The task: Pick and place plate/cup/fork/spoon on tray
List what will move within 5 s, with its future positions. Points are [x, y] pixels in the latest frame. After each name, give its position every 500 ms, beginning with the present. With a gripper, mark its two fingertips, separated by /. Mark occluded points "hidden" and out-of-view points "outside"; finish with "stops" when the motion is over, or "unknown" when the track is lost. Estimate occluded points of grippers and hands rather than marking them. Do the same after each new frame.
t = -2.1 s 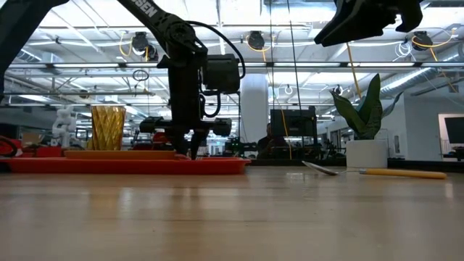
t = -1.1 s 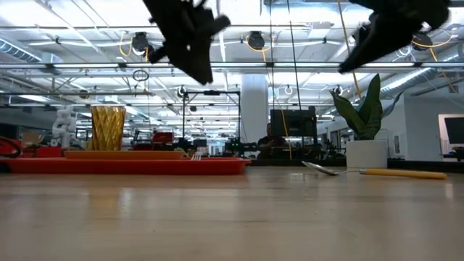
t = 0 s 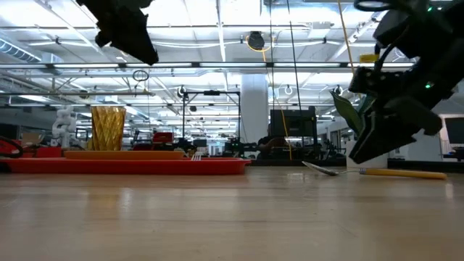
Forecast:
spoon with yellow handle: [374, 171] [375, 171] [377, 172] [375, 170] [365, 165] [355, 159] [320, 126] [270, 93] [233, 109] [209, 128] [218, 137]
robot's left gripper: [155, 63]/[159, 61] [151, 51]/[153, 49] [151, 51]/[153, 49] [151, 51]/[153, 49] [153, 50]/[155, 47] [154, 48]/[156, 45] [155, 48]/[157, 45] [155, 45]/[157, 41] [155, 45]/[157, 42] [156, 45]/[157, 43] [159, 49]/[160, 47]
robot's right gripper: [356, 158]/[353, 154] [350, 174]/[350, 172] [348, 171]/[348, 171] [347, 172]/[350, 172] [363, 170]/[364, 169] [357, 172]/[357, 172] [297, 111]/[298, 111] [249, 81]/[250, 82] [211, 92]/[213, 93] [205, 121]/[207, 121] [217, 130]/[219, 131]

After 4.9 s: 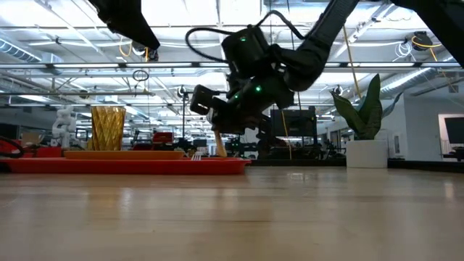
spoon with yellow handle: [218, 136] [221, 145] [219, 154] [220, 160] stops
robot's left gripper: [159, 48]/[160, 47] [159, 49]/[160, 48] [159, 49]/[159, 48] [159, 49]/[160, 48] [159, 49]/[160, 48] [160, 48]/[160, 47] [146, 60]/[147, 59] [144, 62]/[145, 61] [150, 60]/[152, 59] [153, 59]/[155, 58] [155, 58]/[157, 57]
robot's right gripper: [217, 129]/[219, 130] [222, 139]/[224, 140] [220, 151]/[222, 152] [223, 155]/[229, 157] [215, 148]/[225, 151] [194, 123]/[199, 125] [199, 144]/[199, 144] [224, 163]/[224, 163] [234, 154]/[234, 154] [230, 163]/[230, 163] [229, 165]/[229, 165]

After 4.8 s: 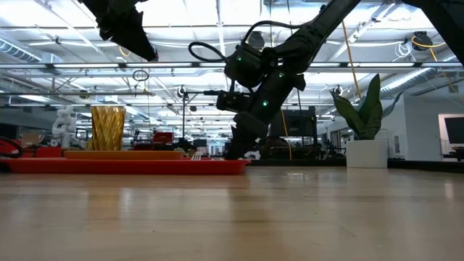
robot's left gripper: [153, 59]/[155, 58] [158, 56]/[160, 55] [158, 56]/[160, 55] [158, 55]/[160, 54] [159, 55]/[161, 54] [159, 55]/[161, 54] [159, 55]/[161, 54] [148, 31]/[149, 28] [138, 48]/[139, 45] [139, 52]/[137, 48] [139, 51]/[139, 51]
robot's right gripper: [228, 165]/[228, 165] [225, 163]/[225, 163] [225, 162]/[225, 162] [225, 166]/[225, 166] [224, 169]/[224, 169] [220, 163]/[220, 163] [218, 122]/[218, 122] [256, 82]/[256, 82] [303, 83]/[303, 83] [329, 98]/[329, 98] [341, 103]/[341, 103]

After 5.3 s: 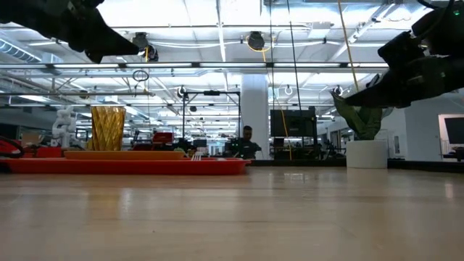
robot's left gripper: [139, 50]/[139, 50] [135, 30]/[135, 30] [124, 28]/[124, 28] [124, 30]/[124, 30] [125, 29]/[125, 29] [124, 53]/[124, 53] [113, 60]/[112, 60] [114, 59]/[114, 59] [118, 58]/[118, 58] [113, 57]/[113, 57] [114, 63]/[114, 63]
robot's right gripper: [346, 101]/[346, 101] [354, 86]/[354, 86] [359, 77]/[359, 77] [367, 73]/[367, 73] [372, 70]/[372, 70] [371, 66]/[371, 66] stops

